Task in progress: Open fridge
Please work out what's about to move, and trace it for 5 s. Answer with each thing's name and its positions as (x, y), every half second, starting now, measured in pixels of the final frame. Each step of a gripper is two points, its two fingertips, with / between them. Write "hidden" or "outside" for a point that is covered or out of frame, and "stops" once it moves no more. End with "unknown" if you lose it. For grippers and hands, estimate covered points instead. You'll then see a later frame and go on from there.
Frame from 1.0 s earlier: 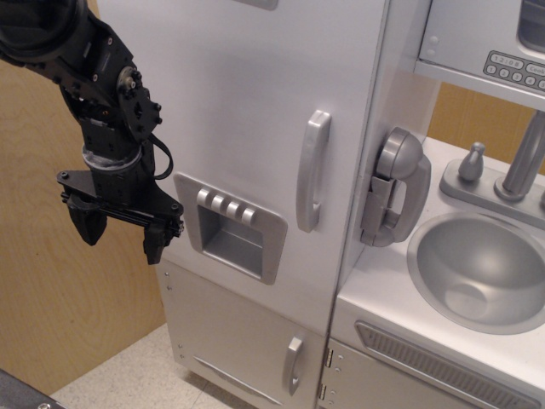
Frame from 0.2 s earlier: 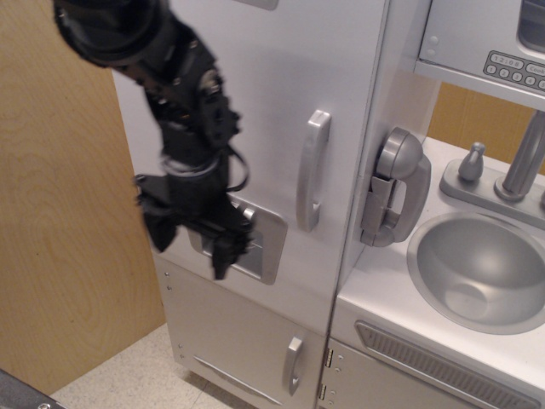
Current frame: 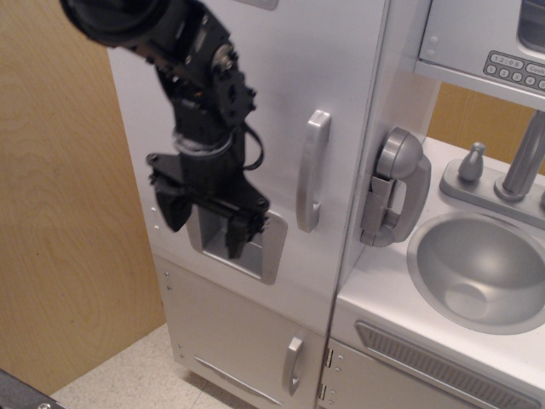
white fridge door with ice dispenser: (245, 139) (245, 139) (245, 139) (245, 139) (243, 141) (225, 154) (214, 160) stops
black two-finger gripper: (175, 232)/(233, 258) (237, 209)/(296, 238) (267, 181)/(327, 210) (275, 187)/(318, 207) (279, 207)/(297, 214) (231, 234)/(248, 243) (136, 226)/(178, 243) (195, 277)/(255, 312) (280, 285)/(345, 325) (323, 262)/(390, 296) (312, 239)/(380, 269)

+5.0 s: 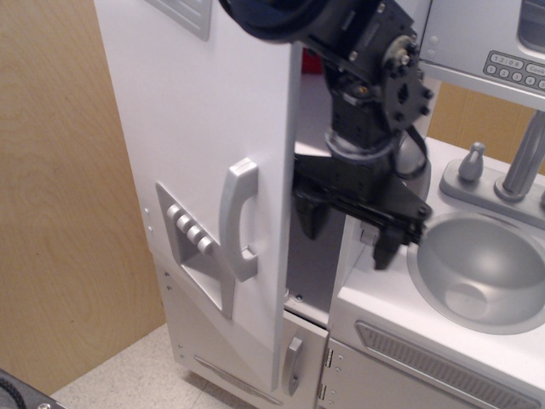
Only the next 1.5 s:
white fridge door with ice dispenser: (211, 162) (156, 175) (78, 192) (44, 192)
black two-finger gripper: (312, 239)/(380, 269) (227, 229)/(296, 258) (117, 240)/(185, 269) (69, 253)/(136, 275)

